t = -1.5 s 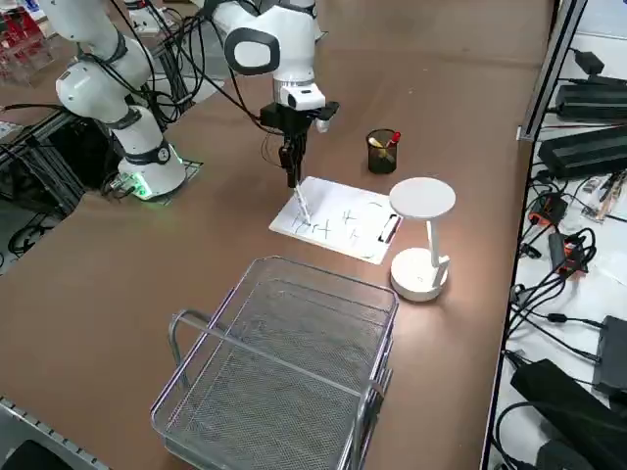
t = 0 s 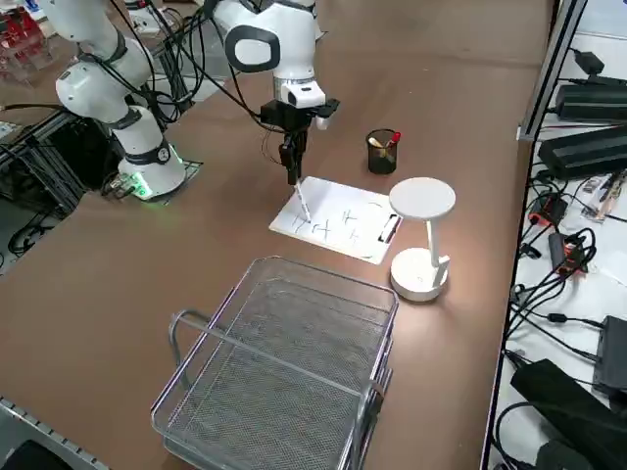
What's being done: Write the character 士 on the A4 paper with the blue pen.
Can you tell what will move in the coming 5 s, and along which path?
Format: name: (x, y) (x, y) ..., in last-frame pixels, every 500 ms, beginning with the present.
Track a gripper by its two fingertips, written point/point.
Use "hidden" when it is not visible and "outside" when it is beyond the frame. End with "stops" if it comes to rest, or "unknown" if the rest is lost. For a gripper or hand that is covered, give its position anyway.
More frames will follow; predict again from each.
white marker pen with blue end: (302, 198) (303, 199) (304, 199) (304, 200) (302, 202) (300, 201) (297, 201) (295, 200) (293, 198) (291, 196) (290, 192)
gripper: (293, 183)/(296, 180) (297, 182)/(299, 179) (297, 184)/(299, 181) (295, 186)/(297, 183) (291, 187)/(293, 184) (287, 187)/(290, 184) (286, 186)/(288, 183) (282, 186)/(285, 183) (280, 183)/(283, 180) (279, 180)/(282, 177) (276, 179)/(279, 176)

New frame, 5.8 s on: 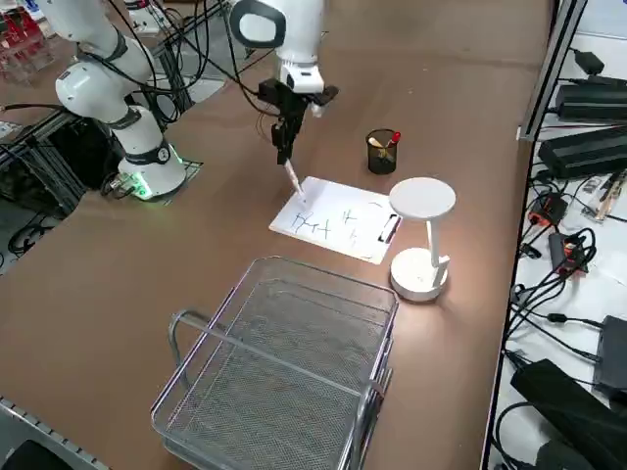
white marker pen with blue end: (293, 177) (316, 146) (339, 115) (355, 101) (364, 103) (374, 106) (378, 112) (377, 124) (376, 134) (378, 141) (379, 149)
gripper: (282, 162)/(285, 159) (298, 132)/(301, 130) (324, 97)/(327, 94) (346, 75)/(349, 71) (361, 73)/(364, 68) (367, 86)/(371, 81) (367, 98)/(371, 93) (366, 111)/(369, 107) (367, 121)/(371, 117) (366, 125)/(374, 114) (369, 113)/(384, 92)

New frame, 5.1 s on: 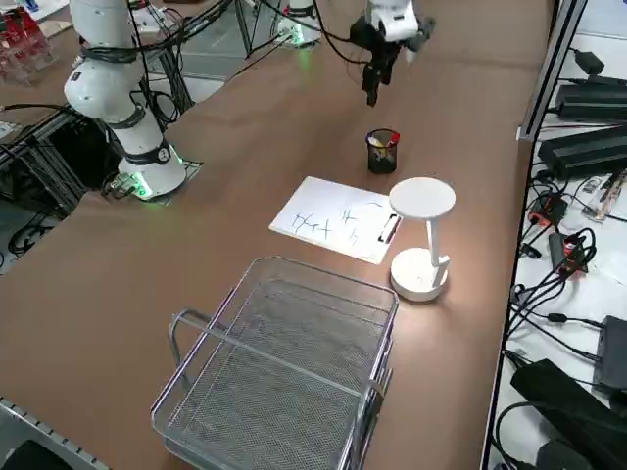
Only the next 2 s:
gripper: (371, 105)/(385, 84) (372, 60)/(385, 42) (357, 31)/(369, 14) (323, 28)/(339, 10) (294, 37)/(314, 17)

